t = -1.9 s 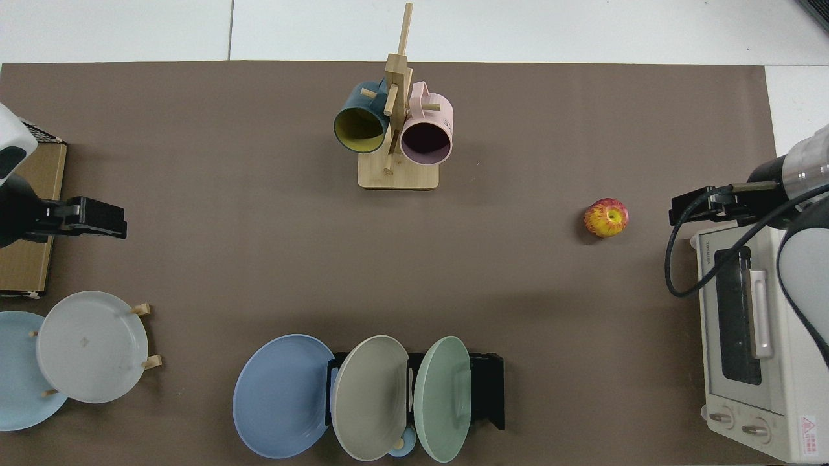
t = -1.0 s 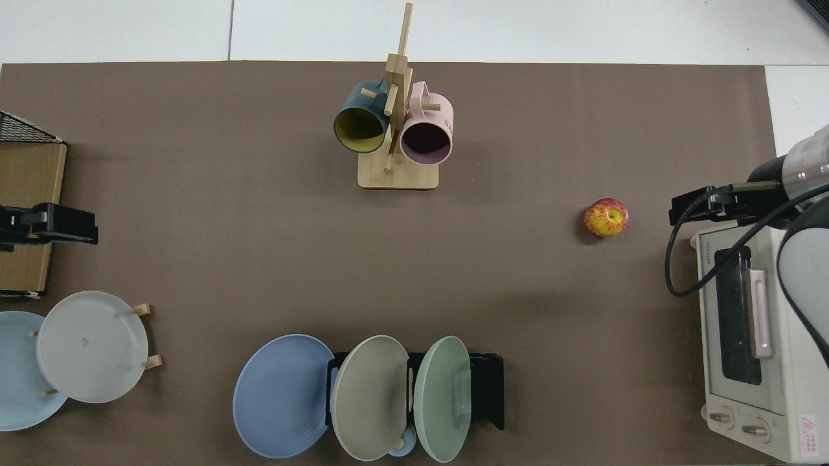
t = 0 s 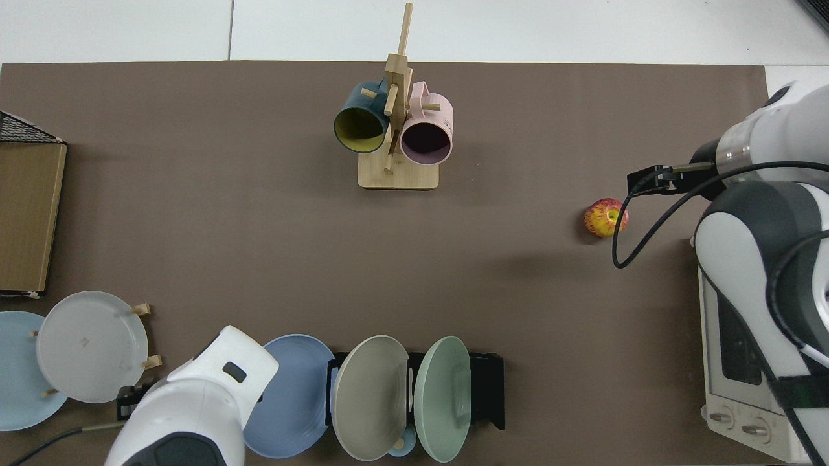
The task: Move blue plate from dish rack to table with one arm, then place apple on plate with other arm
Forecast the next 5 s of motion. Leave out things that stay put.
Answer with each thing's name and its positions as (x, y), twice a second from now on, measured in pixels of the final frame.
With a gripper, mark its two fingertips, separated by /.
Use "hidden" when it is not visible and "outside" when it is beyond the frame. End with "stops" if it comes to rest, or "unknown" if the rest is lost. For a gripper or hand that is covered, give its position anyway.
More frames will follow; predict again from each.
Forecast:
blue plate: (284, 396) (284, 396) (284, 396) (284, 396) (284, 396) (285, 396) (286, 392) (250, 365) (206, 298) (269, 251) (358, 253)
red and yellow apple: (605, 217) (605, 217) (605, 217) (605, 217) (605, 217) (611, 210) (618, 197) (625, 188) (630, 183) stops
robot's left gripper: (234, 376)/(159, 387) (247, 384)/(181, 404) (261, 386)/(197, 401) (275, 398)/(216, 408) (264, 398)/(220, 406) (258, 392)/(220, 399) (242, 391)/(234, 392) (207, 382)/(202, 383) (121, 323)/(115, 324) (208, 254)/(204, 256) (321, 259)/(317, 260)
robot's right gripper: (692, 189)/(634, 191) (661, 205)/(611, 205) (645, 215)/(598, 215) (631, 218)/(587, 218) (625, 220)/(589, 220) (629, 216)/(592, 216) (636, 192)/(594, 195) (648, 182)/(603, 186) (646, 177)/(600, 181) (652, 172)/(605, 176) (653, 172)/(606, 176)

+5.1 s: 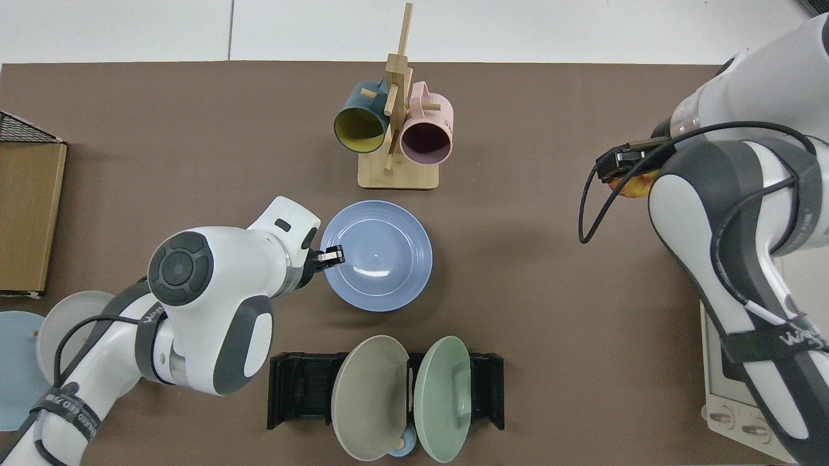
blue plate: (376, 255) (389, 276) (398, 280) stops
red and yellow apple: (633, 179) (633, 193) (614, 214) (587, 224) (547, 238) hidden hidden hidden (392, 309) stops
robot's left gripper: (329, 262)/(326, 263) (346, 283)/(343, 284) (355, 286)/(351, 287) (372, 286)/(339, 293) (279, 248)/(224, 258) (148, 245)/(80, 249) (122, 252)/(50, 252) (130, 251)/(61, 251) (121, 250)/(51, 251) stops
robot's right gripper: (653, 172)/(607, 176) (652, 188)/(607, 191) (632, 215)/(590, 217) (602, 225)/(560, 224) (569, 238)/(527, 236) (478, 278)/(437, 271) (420, 309)/(382, 301) (420, 309)/(374, 299) (444, 260)/(392, 249) (577, 205)/(522, 209) (680, 193)/(622, 198)

